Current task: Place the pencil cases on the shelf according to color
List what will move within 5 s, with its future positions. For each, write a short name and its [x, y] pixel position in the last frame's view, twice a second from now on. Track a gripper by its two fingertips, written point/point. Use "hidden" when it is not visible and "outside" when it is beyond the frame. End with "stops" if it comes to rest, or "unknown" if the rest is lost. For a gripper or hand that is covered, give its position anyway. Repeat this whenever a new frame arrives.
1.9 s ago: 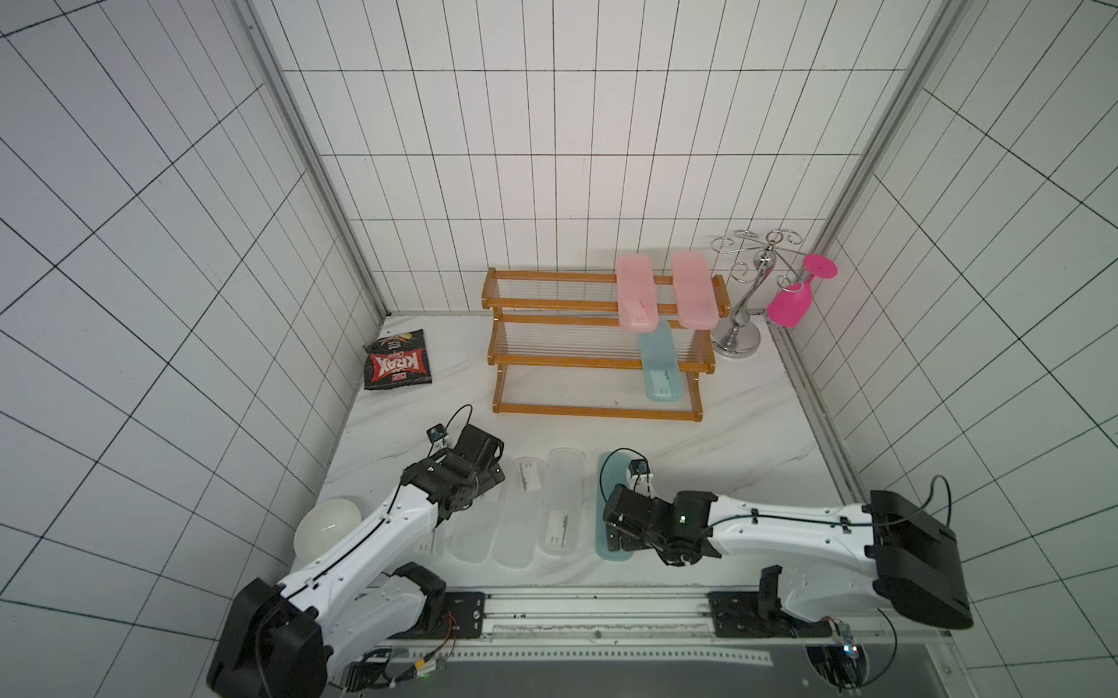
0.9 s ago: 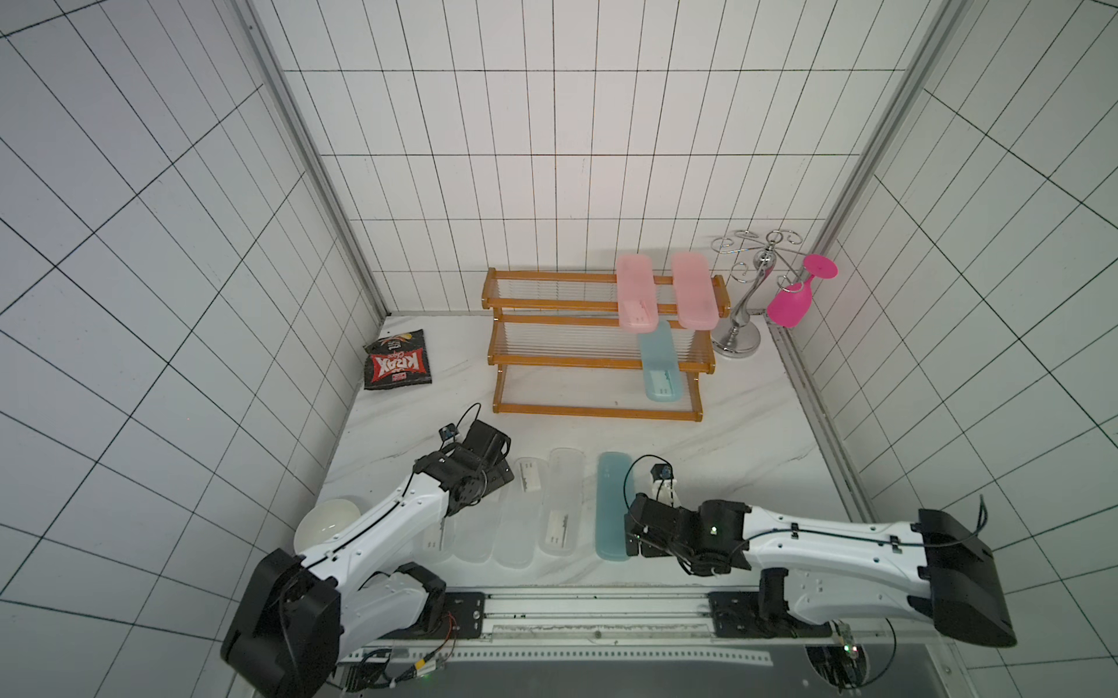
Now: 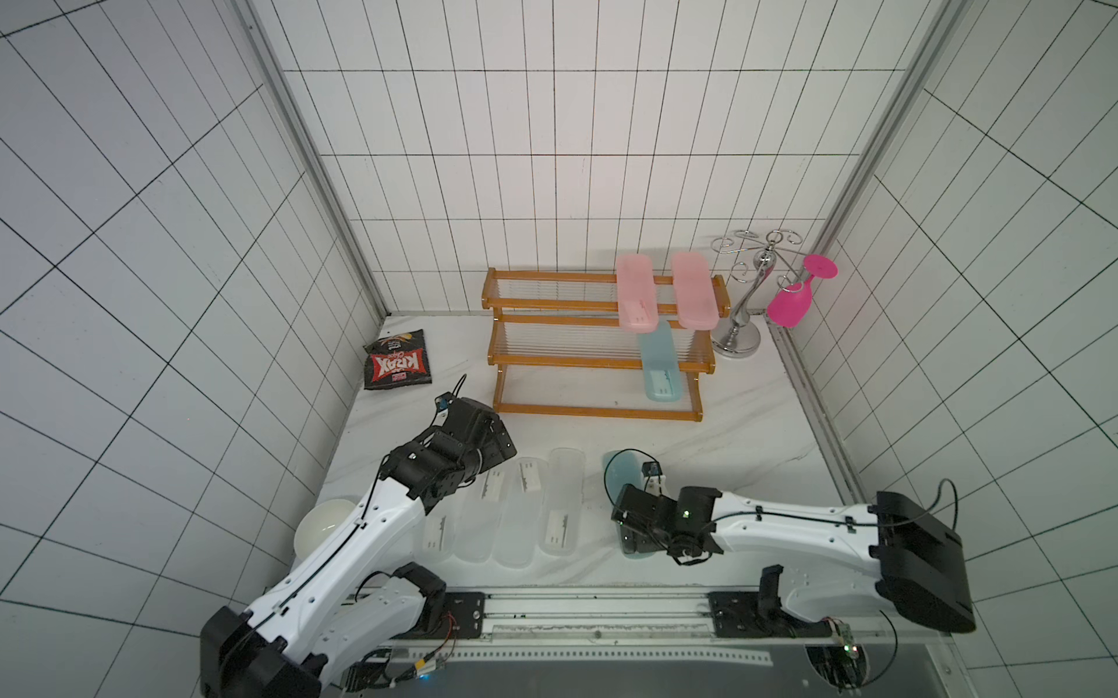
plain blue pencil case: [629, 504] [627, 503] [626, 505] [628, 485] [601, 403] [580, 357] [574, 351] stops
clear pencil case: [561, 501] [561, 501] [561, 501] [561, 501] [561, 501] [561, 501] [561, 501] [561, 501] [561, 501] [563, 501] [584, 498]
robot's left gripper: [465, 460]/[507, 438] [467, 456]/[508, 435] [463, 456]/[504, 434] [456, 448]/[497, 425] [450, 426]/[489, 400] [455, 422]/[494, 398] [462, 429]/[500, 406] [457, 452]/[496, 429] [462, 486]/[503, 463] [445, 490]/[484, 461] [443, 497]/[483, 470]
robot's right gripper: [627, 532]/[672, 526] [619, 537]/[663, 531] [614, 542]/[655, 536] [623, 531]/[659, 525] [592, 450]/[628, 444] [567, 389]/[601, 386] [554, 369]/[592, 367] [555, 385]/[599, 383] [569, 468]/[614, 457] [556, 512]/[599, 500] [592, 525]/[636, 519]

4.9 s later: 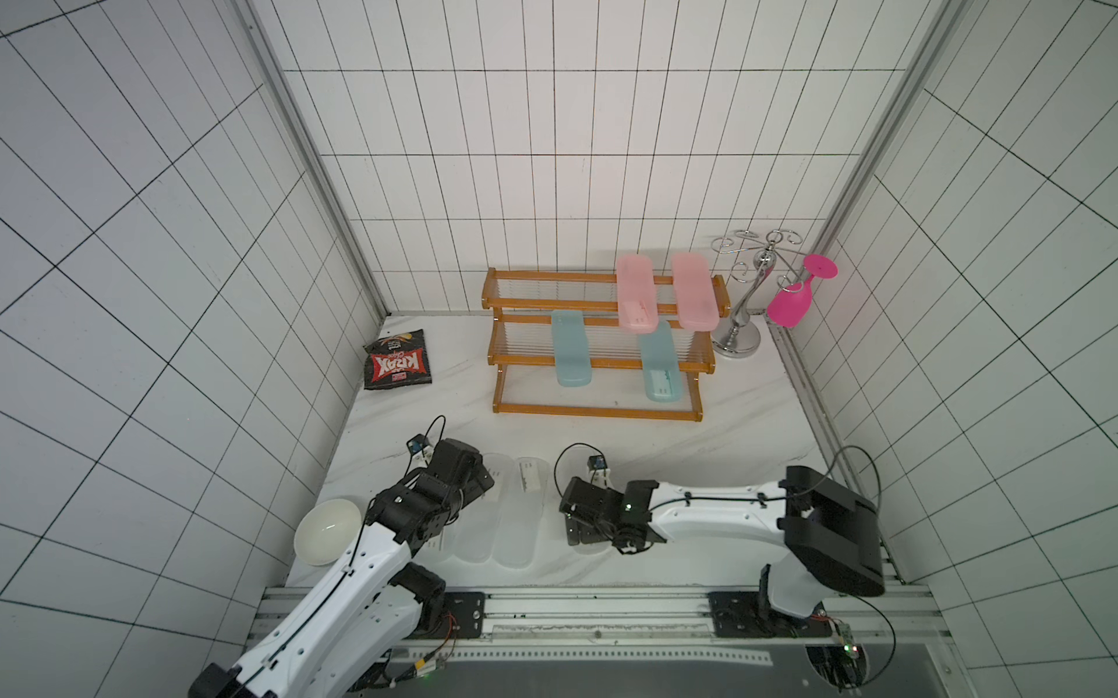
clear pencil case: [580, 499] [610, 494] [610, 494] [610, 494] [607, 495] [627, 479] [648, 457] [657, 439] [656, 424] [650, 413] [650, 412]
robot's left gripper: [442, 499]/[481, 470] [444, 490]/[483, 462] [453, 478]/[494, 456] [453, 475]/[492, 453] [451, 474]/[491, 452] [450, 471]/[489, 448] [455, 463]/[495, 441] [457, 458]/[497, 436] stops
robot's right gripper: [572, 523]/[615, 516] [623, 520]/[668, 515] [640, 520]/[683, 509] [622, 543]/[661, 524] [608, 537]/[643, 519] [623, 523]/[655, 511] [645, 495]/[678, 491] [646, 471]/[679, 470] [645, 444]/[677, 444] [637, 432]/[668, 431] [634, 428]/[675, 427]

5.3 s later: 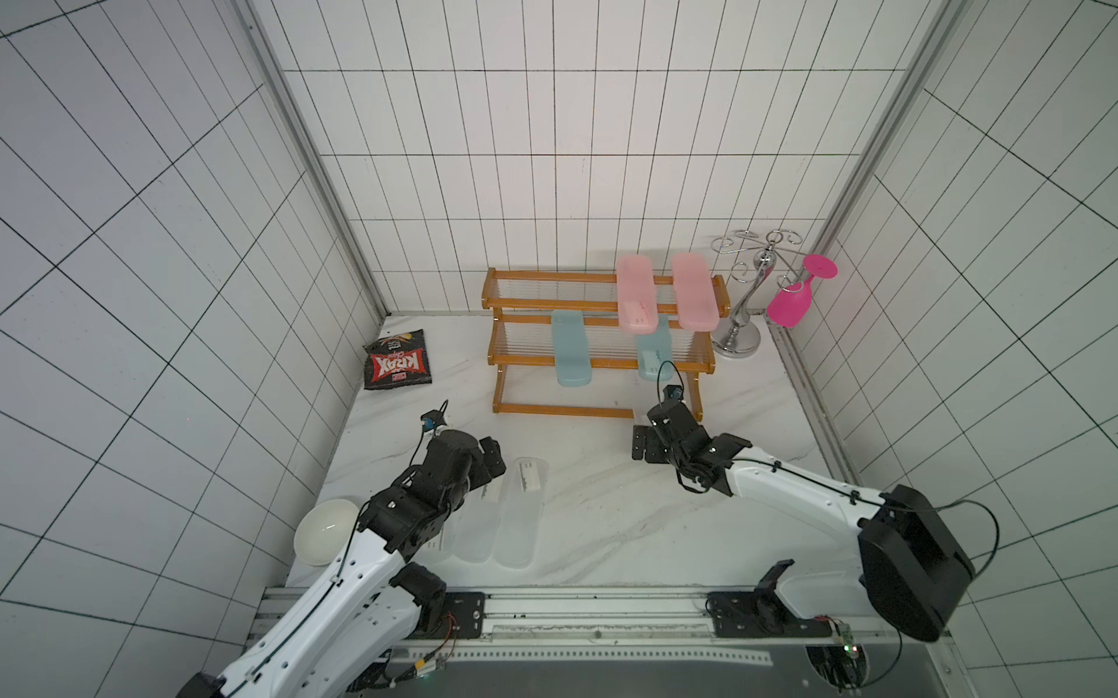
clear pencil case: [521, 511] [521, 511] [521, 511] [521, 511] [521, 511] [538, 512] [558, 508] [575, 501] [575, 501] [576, 500] [583, 496]
robot's left gripper: [456, 465]/[497, 445] [451, 473]/[492, 453] [459, 476]/[500, 455] [466, 482]/[506, 462] [501, 508]/[543, 494] [502, 527]/[546, 516] [568, 503]/[613, 496] [467, 489]/[511, 469] [438, 498]/[480, 471] stops
robot's right gripper: [635, 435]/[677, 436] [654, 462]/[675, 465] [648, 447]/[663, 451] [642, 439]/[664, 446] [648, 464]/[682, 472] [646, 485]/[684, 489] [656, 495]/[697, 498] [609, 510]/[649, 503] [558, 520]/[600, 509] [563, 534]/[606, 521] [577, 535]/[611, 526]

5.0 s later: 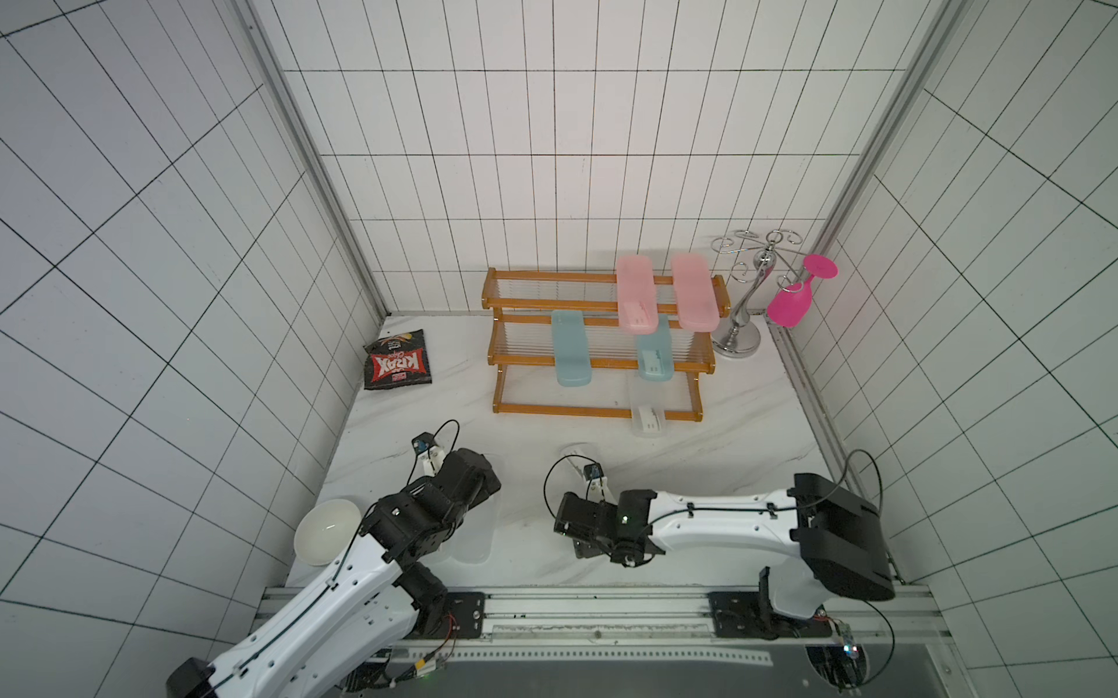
clear pencil case: [583, 496] [597, 443] [596, 414] [597, 404] stops
clear pencil case: [480, 508] [480, 508] [480, 508] [480, 508] [480, 508] [505, 513] [533, 519] stops
robot's left gripper: [445, 492]/[487, 466] [445, 469]/[487, 444] [449, 474]/[490, 449] [454, 483]/[494, 461] [460, 504]/[501, 483] [506, 507]/[548, 493] [464, 490]/[504, 464] [418, 503]/[451, 467] [426, 501]/[461, 469] [449, 492]/[486, 465] [413, 491]/[448, 456]
robot's right gripper: [579, 533]/[613, 524] [589, 477]/[623, 475] [582, 439]/[613, 438] [577, 419]/[614, 420] [571, 424]/[612, 424] [590, 474]/[634, 469] [590, 499]/[633, 494] [543, 498]/[580, 493] [540, 456]/[573, 453] [563, 482]/[594, 475] [568, 513]/[585, 509]

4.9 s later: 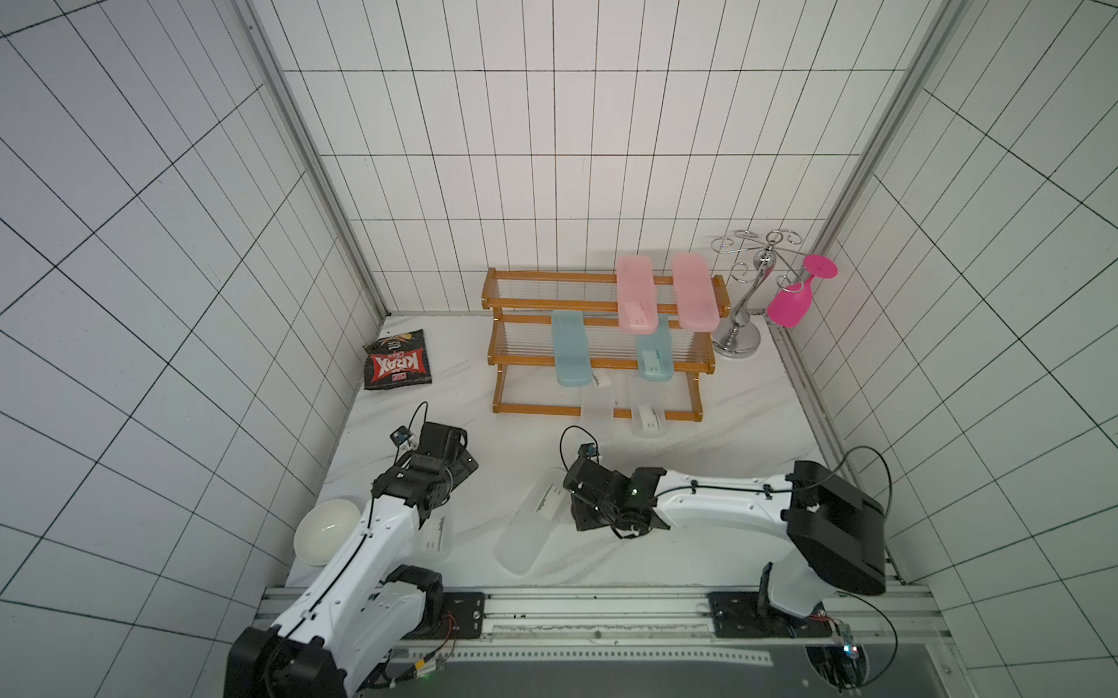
clear pencil case: [536, 520] [522, 517] [522, 517] [522, 517] [522, 517] [522, 517] [522, 517] [522, 517] [522, 517] [522, 517] [535, 492]
clear pencil case: [431, 508] [431, 508] [431, 508] [431, 508] [431, 508] [431, 508] [438, 507] [448, 505] [459, 503] stops
robot's left gripper: [425, 491]/[461, 459] [415, 495]/[450, 461] [436, 496]/[472, 466] [430, 482]/[468, 451] [405, 485]/[440, 447] [414, 495]/[448, 460] [418, 505]/[454, 473] [444, 497]/[482, 470] [408, 459]/[444, 424] [398, 451]/[436, 417] [399, 453]/[437, 418]
robot's right gripper: [572, 512]/[590, 507] [551, 486]/[569, 483] [554, 478]/[588, 471] [553, 505]/[595, 495] [520, 535]/[563, 523] [536, 507]/[577, 499] [553, 500]/[593, 488] [565, 509]/[605, 496] [528, 519]/[571, 508] [508, 526]/[552, 514] [521, 490]/[563, 483]

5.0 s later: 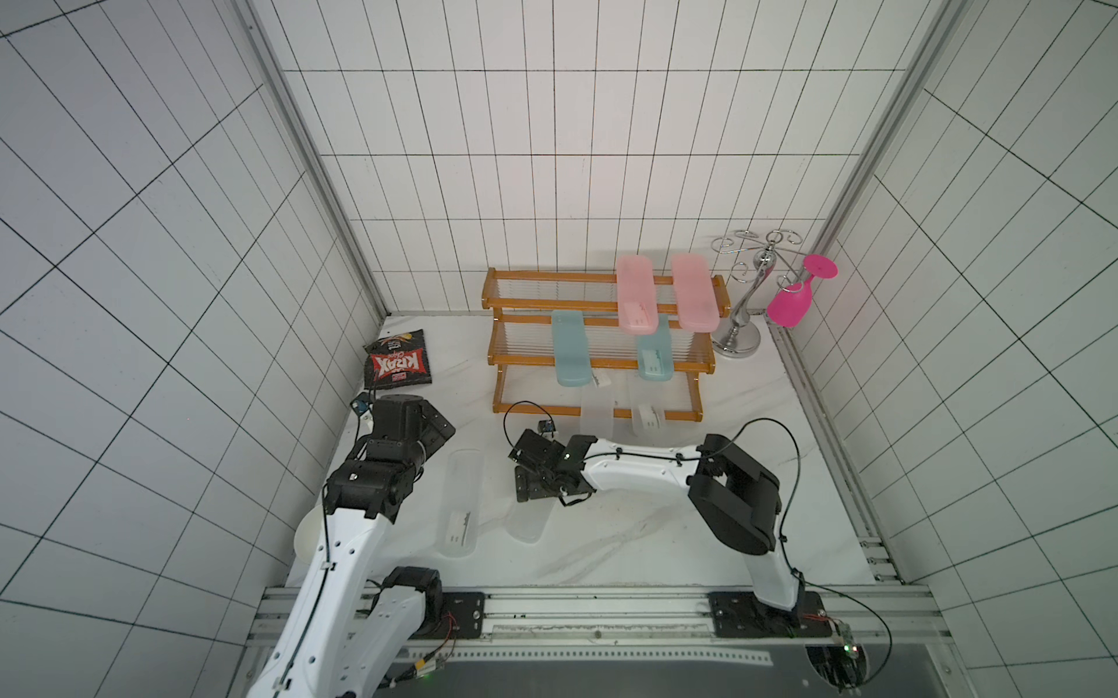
clear pencil case: [536, 490] [547, 483] [559, 487] [565, 493] [587, 503] [576, 500] [571, 499] [570, 499] [565, 498] [567, 484] [554, 436]
robot's left gripper: [399, 453]/[437, 418] [400, 454]/[438, 419] [400, 457]/[439, 422] [399, 462]/[438, 427] [409, 464]/[447, 430] [411, 468]/[449, 434] [416, 467]/[454, 434] [420, 467]/[458, 435] [421, 467]/[458, 435] [417, 459]/[455, 427] [411, 443]/[447, 410]
robot's right gripper: [523, 486]/[565, 480] [530, 471]/[571, 463] [534, 497]/[576, 488] [553, 514]/[596, 503] [590, 500]/[633, 497] [561, 493]/[601, 487] [548, 492]/[590, 480] [549, 538]/[592, 523] [557, 540]/[596, 528] [554, 515]/[587, 505] [537, 450]/[568, 445]

